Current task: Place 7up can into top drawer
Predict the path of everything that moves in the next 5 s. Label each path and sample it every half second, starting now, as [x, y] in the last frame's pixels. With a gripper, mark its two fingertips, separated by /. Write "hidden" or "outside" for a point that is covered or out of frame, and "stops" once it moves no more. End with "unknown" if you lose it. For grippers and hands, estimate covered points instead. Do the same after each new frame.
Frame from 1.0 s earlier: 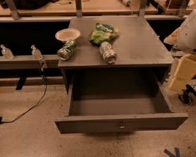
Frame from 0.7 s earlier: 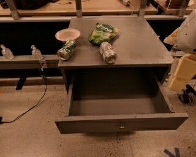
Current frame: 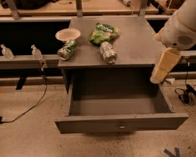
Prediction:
silver 7up can: [108, 53] [108, 53] [108, 53] [108, 53] [108, 53] [108, 53] [108, 53] [108, 52] [107, 51] [107, 55] [107, 59]
robot gripper: [154, 82]/[153, 38] [140, 72]/[144, 36] [126, 61]/[135, 33] [114, 54]/[129, 33] [106, 52]/[129, 38] [99, 49]/[128, 42] [95, 52]/[127, 48] [99, 57]/[118, 50] [101, 55]/[112, 47] [103, 60]/[110, 50] [105, 65]/[107, 53]

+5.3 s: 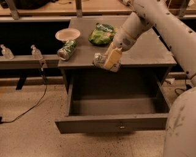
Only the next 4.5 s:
silver 7up can: [107, 62] [108, 64] [112, 76] [112, 88] [113, 91] [112, 96] [111, 100] [111, 99] [105, 103] [99, 108]
robot gripper: [106, 68]/[106, 55] [108, 73]/[105, 56] [113, 86]/[107, 68] [113, 97]/[107, 80] [114, 99]/[108, 83] [113, 103]/[108, 88] [112, 107]/[107, 92] [111, 107]/[107, 91] [114, 111]/[106, 86] [116, 115]/[106, 81]

